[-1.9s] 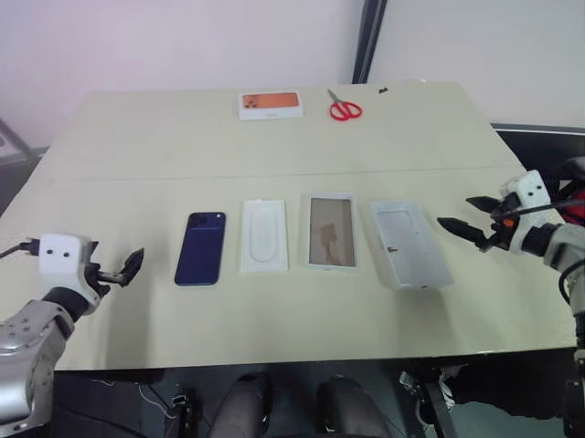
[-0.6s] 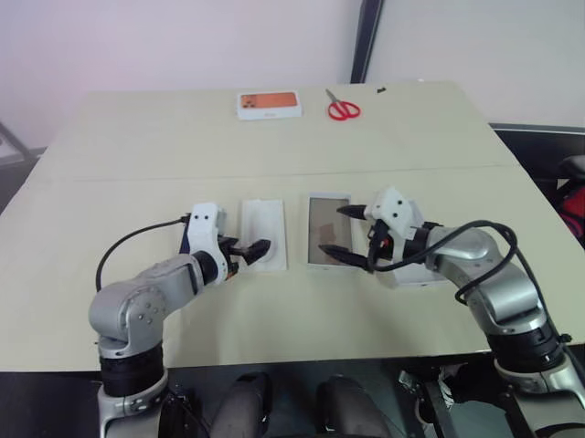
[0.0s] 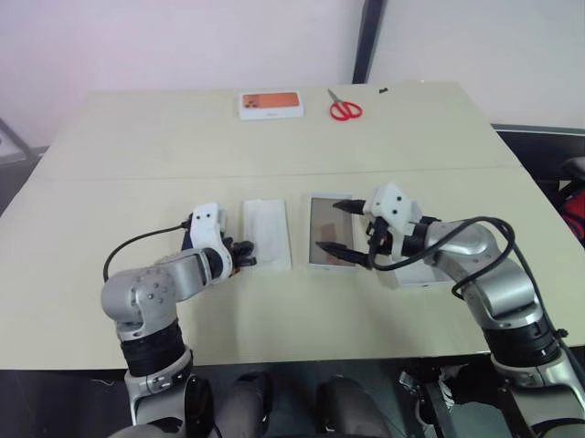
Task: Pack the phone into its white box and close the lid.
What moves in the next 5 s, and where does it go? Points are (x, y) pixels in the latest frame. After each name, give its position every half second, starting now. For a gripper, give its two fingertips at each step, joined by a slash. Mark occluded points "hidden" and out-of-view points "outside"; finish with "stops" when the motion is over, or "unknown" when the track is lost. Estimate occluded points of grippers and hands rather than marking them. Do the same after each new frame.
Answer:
white insert tray: (267, 235) (284, 230) (302, 225) (323, 224) (330, 230) (329, 230) (333, 229) (335, 229) (335, 229) (314, 242) (300, 247)
white box base: (332, 232) (332, 232) (332, 232) (332, 232) (332, 232) (332, 232) (334, 232) (335, 232) (335, 232) (314, 245) (301, 250)
left gripper: (253, 245)/(256, 261) (270, 237)/(271, 251) (287, 229)/(287, 241) (308, 225)/(305, 235) (315, 210)/(289, 226) (256, 242)/(236, 231) (246, 274)/(230, 254) (244, 281)/(228, 260) (249, 289)/(235, 265) (242, 290)/(227, 268) (222, 279)/(200, 266)
right gripper: (315, 243)/(332, 205) (326, 246)/(343, 209) (337, 249)/(354, 212) (347, 251)/(363, 214) (342, 245)/(359, 209) (330, 229)/(336, 220) (333, 223)/(335, 219) (332, 244)/(336, 224) (333, 271)/(335, 256) (316, 287)/(316, 278) (292, 293)/(293, 272)

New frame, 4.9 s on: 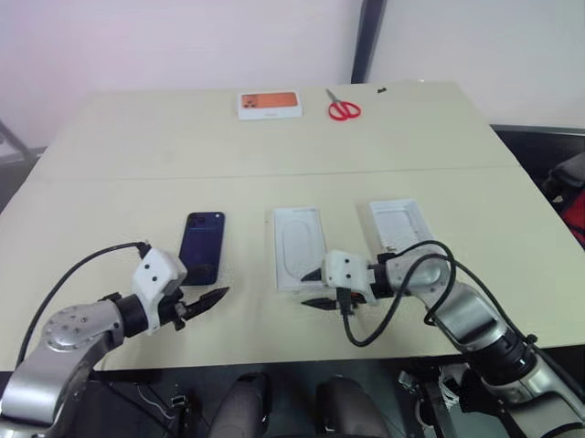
dark blue phone: (201, 248) (201, 248) (207, 248) (218, 247) (217, 246) (216, 246) (220, 240) (254, 245) (287, 249) (299, 247) (297, 245)
left gripper: (229, 287)/(208, 270) (192, 248)/(167, 249) (195, 235)/(169, 243) (227, 240)/(201, 247) (223, 238)/(204, 247) (215, 235)/(205, 246) (206, 231)/(204, 241) (238, 235)/(237, 245) (271, 238)/(270, 248) (294, 228)/(281, 247) (284, 227)/(259, 240)
right gripper: (301, 303)/(301, 279) (259, 254)/(261, 245) (240, 240)/(242, 236) (236, 248)/(238, 244) (236, 248)/(238, 244) (236, 248)/(238, 244) (250, 234)/(252, 229) (276, 231)/(279, 227) (302, 228)/(305, 224) (312, 230)/(315, 227) (310, 235)/(313, 231)

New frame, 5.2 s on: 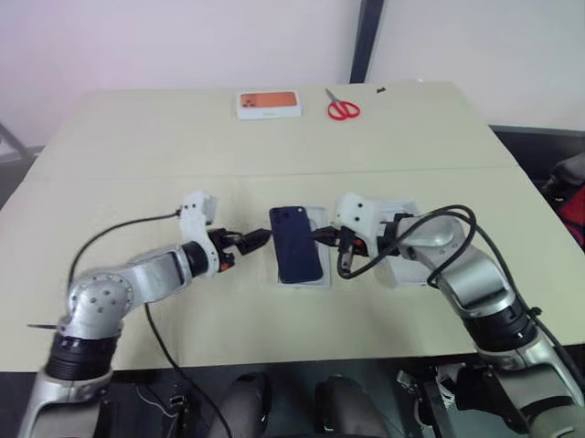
dark blue phone: (296, 245) (297, 245) (301, 245) (303, 245) (303, 245) (316, 248) (348, 253) (349, 257) stops
white box base: (304, 248) (304, 248) (304, 248) (304, 248) (304, 248) (317, 250) (348, 255) (350, 259) stops
white box lid with blue phone picture: (409, 244) (409, 244) (409, 244) (409, 244) (409, 244) (409, 244) (409, 244) (409, 244) (409, 244) (374, 219) (339, 194)
left gripper: (272, 232)/(245, 236) (238, 266)/(212, 237) (236, 271)/(210, 241) (237, 266)/(216, 240) (254, 255)/(248, 246) (290, 259)/(288, 256) (322, 262)/(319, 258) (324, 272)/(322, 268) (308, 262)/(305, 258) (284, 250)/(281, 247) (259, 238)/(257, 235)
right gripper: (309, 236)/(312, 233) (267, 224)/(270, 220) (271, 228)/(274, 223) (291, 220)/(293, 215) (334, 232)/(337, 229) (342, 256)/(344, 252) (373, 265)/(375, 260) (376, 265)/(377, 260) (380, 267)/(393, 238) (353, 236)/(364, 221) (326, 204)/(336, 203)

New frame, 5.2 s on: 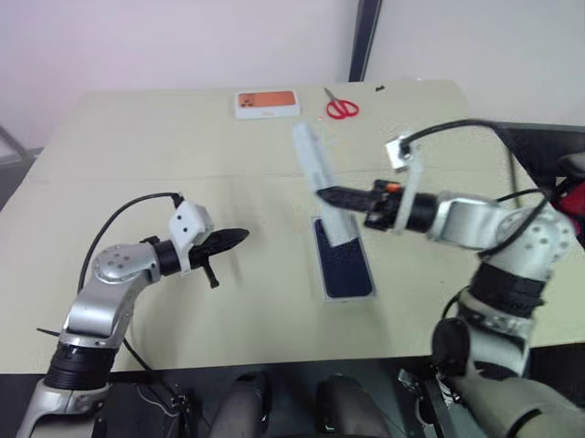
white box lid with blue phone picture: (325, 184) (295, 240) (322, 251) (331, 254) (340, 253) (348, 253) (352, 255) (354, 256) stops
left gripper: (250, 233)/(247, 231) (265, 233)/(262, 231) (309, 244)/(306, 242) (283, 242)/(281, 239) (301, 250)/(298, 247) (318, 257)/(315, 255) (323, 256)/(321, 253) (325, 255)/(323, 252) (323, 250)/(320, 248) (324, 241)/(321, 239) (309, 224)/(307, 221)
right gripper: (315, 192)/(324, 196) (288, 231)/(302, 239) (337, 214)/(346, 219) (371, 232)/(374, 228) (372, 240)/(375, 236) (374, 247)/(377, 244) (381, 254)/(383, 251) (383, 256)/(385, 253) (387, 251)/(389, 248) (387, 261)/(390, 258) (386, 257)/(388, 253)

